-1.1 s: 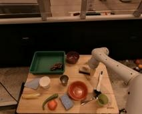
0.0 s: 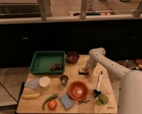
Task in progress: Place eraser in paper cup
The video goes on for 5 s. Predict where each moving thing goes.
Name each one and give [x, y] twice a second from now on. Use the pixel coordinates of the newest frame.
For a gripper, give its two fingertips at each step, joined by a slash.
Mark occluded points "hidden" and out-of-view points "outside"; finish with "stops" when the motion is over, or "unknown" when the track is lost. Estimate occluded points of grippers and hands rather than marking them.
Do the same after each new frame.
whiteboard eraser: [84, 71] [82, 71] [80, 71] [78, 71] [76, 71] [74, 71] [72, 71] [71, 71] [68, 71] [64, 73] [61, 75]
robot's right gripper: [88, 72]/[87, 71] [88, 71]/[88, 70] [91, 68]/[90, 68] [90, 68]/[90, 67] [89, 67]/[88, 66] [86, 66]/[85, 66] [82, 67]/[81, 66] [77, 67]/[76, 66] [70, 67]/[69, 67] [65, 68]/[65, 68] [58, 70]/[57, 69]

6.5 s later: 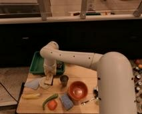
whiteboard eraser: [49, 79] [49, 80] [47, 80] [45, 81] [44, 82] [42, 82] [42, 80] [40, 79] [33, 84] [28, 85] [28, 86]
white paper cup: [45, 83] [45, 83] [45, 83] [45, 83] [45, 83] [44, 83] [44, 83] [44, 83] [43, 84] stops
robot's right gripper: [50, 76]/[49, 75] [49, 76]/[48, 76] [47, 77]/[46, 77] [45, 78]/[44, 78] [43, 79]/[42, 79] [46, 78]/[36, 81] [50, 76]/[33, 80] [50, 74]/[34, 79] [50, 74]/[34, 78] [52, 73]/[35, 75] [54, 72]/[37, 74]

